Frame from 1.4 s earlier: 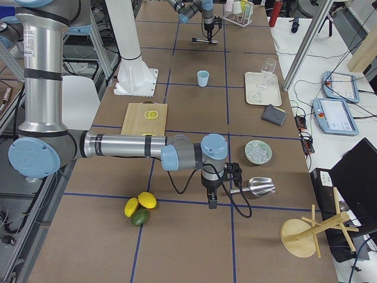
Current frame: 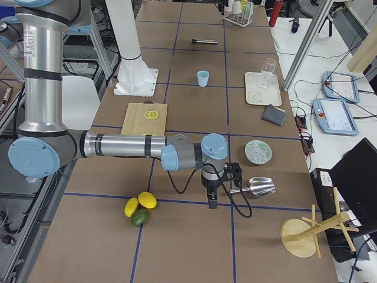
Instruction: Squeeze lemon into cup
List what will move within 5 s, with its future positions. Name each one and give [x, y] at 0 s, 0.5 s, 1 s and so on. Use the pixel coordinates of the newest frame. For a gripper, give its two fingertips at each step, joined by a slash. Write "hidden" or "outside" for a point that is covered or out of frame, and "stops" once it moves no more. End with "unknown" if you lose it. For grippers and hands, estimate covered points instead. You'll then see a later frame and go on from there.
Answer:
robot's left gripper: [226, 2]/[222, 10] outside/[212, 1] outside stops
robot's right gripper: [209, 186]/[211, 206] [209, 186]/[211, 206] [209, 186]/[211, 206] [209, 187]/[211, 206] [207, 187]/[209, 207] [207, 188]/[208, 208] [206, 187]/[208, 207] [203, 186]/[203, 207] [202, 187]/[201, 209] stops

